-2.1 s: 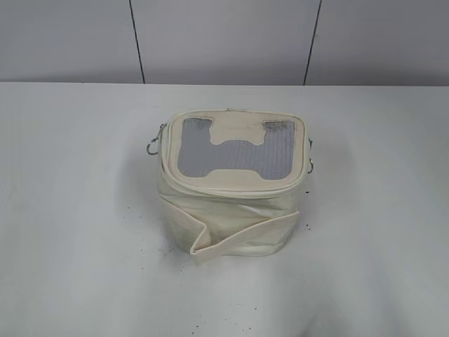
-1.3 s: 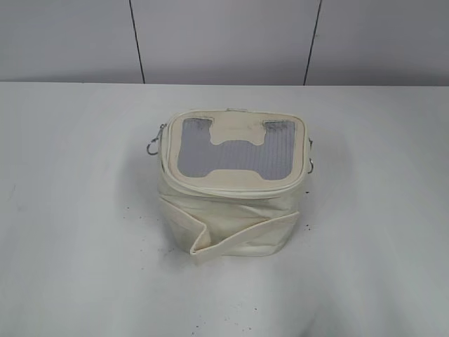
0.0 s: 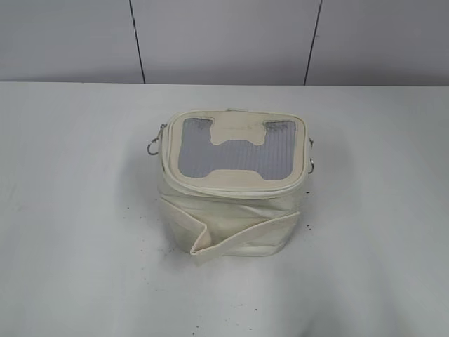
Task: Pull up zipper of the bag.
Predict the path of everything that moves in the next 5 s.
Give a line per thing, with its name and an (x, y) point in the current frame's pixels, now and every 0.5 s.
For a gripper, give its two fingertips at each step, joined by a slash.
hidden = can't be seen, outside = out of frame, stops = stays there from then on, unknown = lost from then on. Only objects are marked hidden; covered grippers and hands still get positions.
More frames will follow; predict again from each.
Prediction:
robot's left gripper: outside outside outside (23, 114)/(46, 114) (91, 125)/(107, 129) (96, 128)/(112, 135) (117, 125)/(134, 134) (118, 134)/(135, 144) (108, 124)/(126, 145) (127, 115)/(144, 139) (142, 125)/(157, 145)
robot's right gripper: outside outside outside (355, 80)/(388, 59) (240, 69)/(255, 54) (199, 85)/(211, 72) (198, 115)/(209, 104) (198, 120)/(204, 115) (199, 119)/(200, 118) stops

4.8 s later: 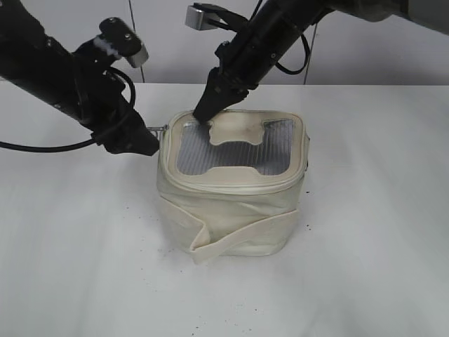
metal zipper pull with ring: (152, 136) (154, 138) (155, 145) (151, 175) (163, 203) (217, 214) (242, 217) (246, 219) (245, 219) stops
robot's left gripper: (139, 123)/(155, 148) (150, 133)/(150, 134) (146, 153)/(146, 153) (139, 182)/(139, 182) (150, 212)/(150, 212) (209, 237)/(209, 237) (248, 234)/(248, 234) (226, 240)/(234, 249) (177, 142)/(203, 165) (178, 66)/(204, 82) (240, 83)/(262, 94)
robot's right gripper: (199, 119)/(200, 118) (199, 119)/(200, 118) (199, 119)/(200, 118) (200, 118)/(201, 118) (200, 118)/(201, 118) (200, 118)/(201, 118) (200, 118)/(201, 118) (199, 117)/(208, 114) (238, 83)/(261, 76) (300, 39)/(329, 40) (347, 91)/(380, 90)

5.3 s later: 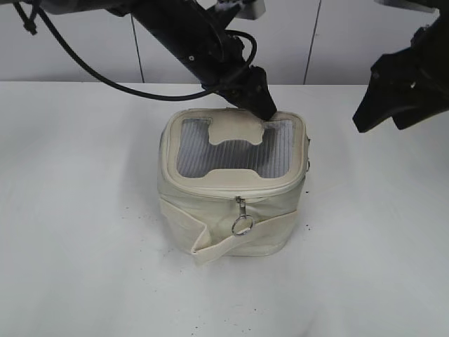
metal zipper pull with ring: (242, 218) (243, 220) (246, 220) (246, 220) (246, 220) (246, 221) (246, 223) (245, 226) (244, 227) hidden hidden
metal zipper pull with ring: (308, 157) hidden hidden hidden hidden (313, 162) (320, 184) (309, 210) (277, 228) hidden hidden
robot's left gripper: (251, 104)/(271, 114) (261, 124)/(268, 127) (264, 127)/(266, 128) (264, 127)/(266, 128) (264, 128)/(266, 129) (264, 128)/(266, 129) (264, 129)/(266, 129) (265, 130)/(267, 131) stops
robot's right gripper: (360, 126)/(395, 124) (353, 189)/(386, 186) (327, 178)/(356, 171) (306, 178)/(329, 165) (297, 161)/(300, 160) (316, 167)/(317, 167) (326, 193)/(326, 193) (330, 231)/(330, 231) (254, 244)/(254, 244) (212, 233)/(212, 233) (204, 236)/(244, 216)

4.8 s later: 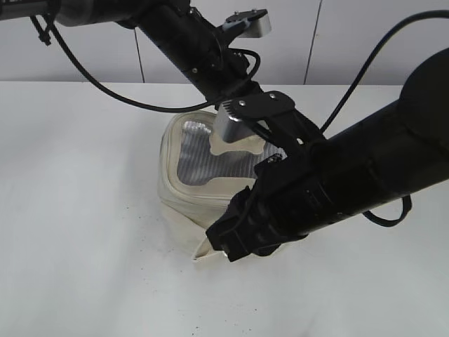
robot's left gripper: (264, 130)/(266, 131) (255, 125)/(270, 133) (211, 75)/(228, 87) (98, 6)/(125, 19) outside outside stops
robot's right gripper: (209, 243)/(222, 233) (236, 197)/(280, 184) (340, 166)/(384, 159) outside outside outside stops

